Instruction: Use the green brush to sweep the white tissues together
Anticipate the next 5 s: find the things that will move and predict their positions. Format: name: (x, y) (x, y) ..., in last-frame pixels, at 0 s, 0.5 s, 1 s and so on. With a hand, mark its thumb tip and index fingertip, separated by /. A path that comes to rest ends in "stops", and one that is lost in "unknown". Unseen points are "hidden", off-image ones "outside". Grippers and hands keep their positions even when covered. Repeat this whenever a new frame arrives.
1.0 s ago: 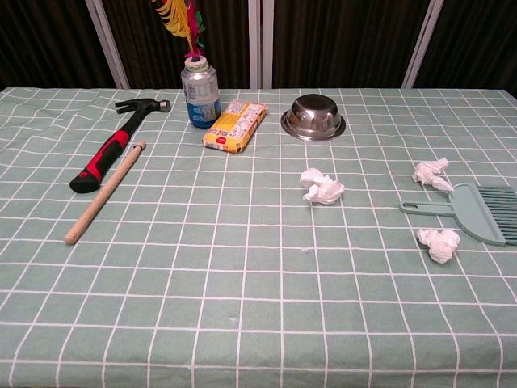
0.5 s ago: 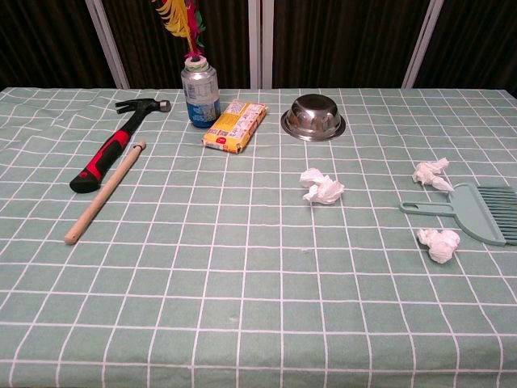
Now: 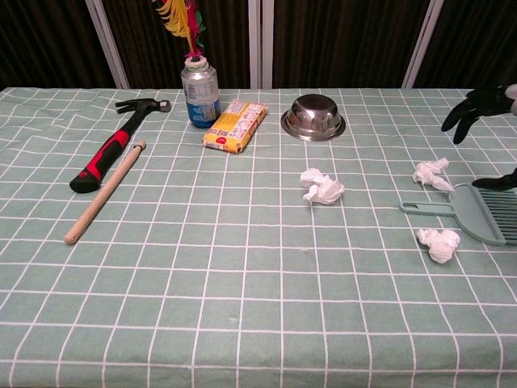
green hand brush: (473, 213) (473, 213) (473, 213) (471, 213) (488, 180) (475, 152) (393, 159) (340, 160) (397, 147) (430, 193) (370, 177)
crumpled white tissue: (322, 187) (322, 187) (322, 187) (322, 187) (322, 187) (322, 187) (319, 188) (309, 195) stops
crumpled white tissue: (431, 174) (431, 174) (433, 175) (432, 175) (426, 166) (425, 164) (388, 169) (328, 178) stops
crumpled white tissue: (439, 244) (439, 244) (439, 244) (439, 244) (439, 244) (439, 244) (439, 244) (439, 244) (437, 244) (427, 242) (364, 221)
five-fingered robot hand: (473, 183)/(443, 129) (434, 211)/(414, 176) (430, 219)/(414, 193) (425, 217)/(411, 200) (450, 176)/(436, 162) (443, 130)/(430, 115) (367, 132)/(355, 120) (319, 130)/(303, 120) (387, 109)/(374, 100) (422, 152)/(411, 147) (358, 138)/(351, 133)

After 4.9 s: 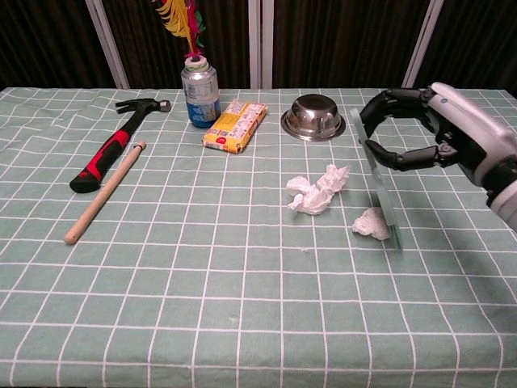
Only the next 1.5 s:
green hand brush: (378, 182) (336, 158) (438, 132) (464, 192)
crumpled white tissue: (308, 196) (298, 188) stops
crumpled white tissue: (334, 179) (316, 175) (313, 172) (313, 171)
crumpled white tissue: (372, 224) (329, 209) (321, 206) (321, 206)
five-fingered robot hand: (367, 142)/(361, 137) (321, 119)/(313, 114) (414, 99)/(401, 83) (441, 153)/(413, 136)

